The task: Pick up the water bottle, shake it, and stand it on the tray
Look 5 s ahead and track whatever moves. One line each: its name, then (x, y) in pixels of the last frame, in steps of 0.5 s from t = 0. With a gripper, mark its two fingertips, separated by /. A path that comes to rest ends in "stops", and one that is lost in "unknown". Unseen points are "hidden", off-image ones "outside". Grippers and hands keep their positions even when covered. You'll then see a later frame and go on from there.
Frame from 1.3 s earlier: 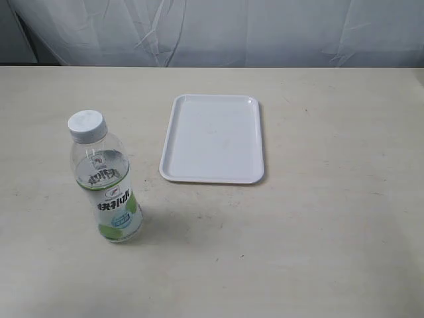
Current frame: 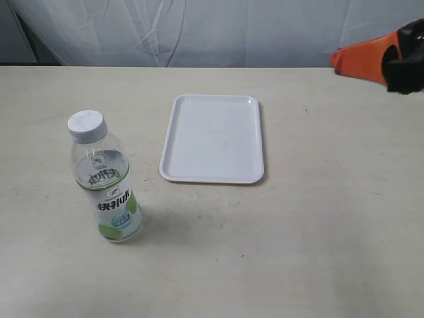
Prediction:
clear water bottle: (105, 179) (105, 179) (105, 179) (105, 179) (105, 179) (105, 179) (101, 180) (126, 143) (204, 77) (261, 49) (266, 29)
robot's right gripper: (335, 58)/(335, 58) (234, 179)/(257, 155) (183, 225)/(218, 178) (141, 222)/(172, 170) (98, 210)/(128, 161) (85, 208)/(115, 160) (77, 206)/(100, 169) (93, 181)/(121, 148) (206, 64)/(248, 47) (223, 44)/(269, 32) (253, 49)/(300, 32)

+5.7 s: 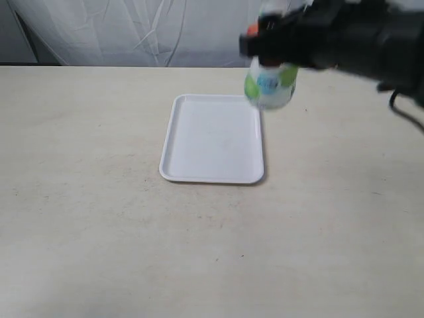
clear water bottle: (277, 37) (284, 50) (246, 62) (317, 48) (271, 34) (253, 39) (248, 57) (228, 69) (215, 81) (213, 92) (213, 94)
robot's right gripper: (247, 37)/(297, 28) (253, 101)/(298, 89) (244, 113)/(287, 101) (281, 46)/(333, 35) (257, 22)/(311, 14) (235, 97)/(279, 83) (216, 68)/(260, 60) (212, 74)/(243, 64) (194, 88)/(220, 76) (196, 103)/(220, 89) (196, 103)/(220, 89)

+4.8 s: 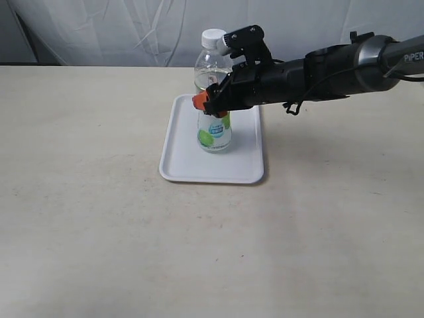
robot's right gripper: (196, 102)/(220, 88) (192, 107)/(223, 93) (198, 119)/(229, 105) (222, 129)/(252, 111) (296, 136)/(304, 134) (335, 164)/(344, 162) (419, 96)/outside outside outside outside outside

